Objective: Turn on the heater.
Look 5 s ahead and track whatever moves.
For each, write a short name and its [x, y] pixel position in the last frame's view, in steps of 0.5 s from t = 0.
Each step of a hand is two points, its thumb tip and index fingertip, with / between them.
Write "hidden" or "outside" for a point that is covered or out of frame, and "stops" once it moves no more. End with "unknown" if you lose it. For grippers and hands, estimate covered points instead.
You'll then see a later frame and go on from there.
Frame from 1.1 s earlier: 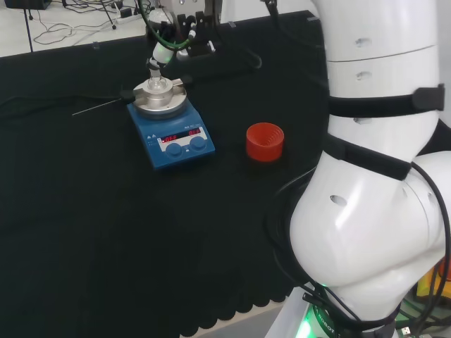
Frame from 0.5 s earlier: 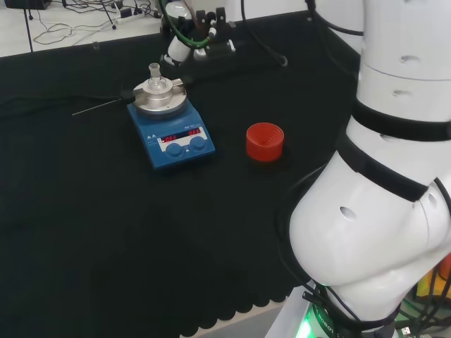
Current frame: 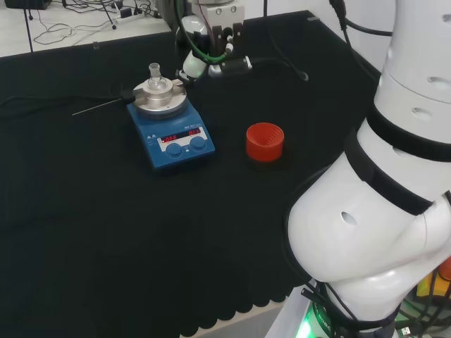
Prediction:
robot hand: [184, 78]/[180, 60] [180, 111]/[175, 92] [176, 136]/[168, 117] [194, 143]/[184, 125] [201, 145]/[185, 127] [198, 149]/[179, 132] [197, 151]/[179, 135] [197, 154]/[178, 138] [196, 156]/[176, 141] [194, 157]/[175, 144] [194, 158]/[174, 144]

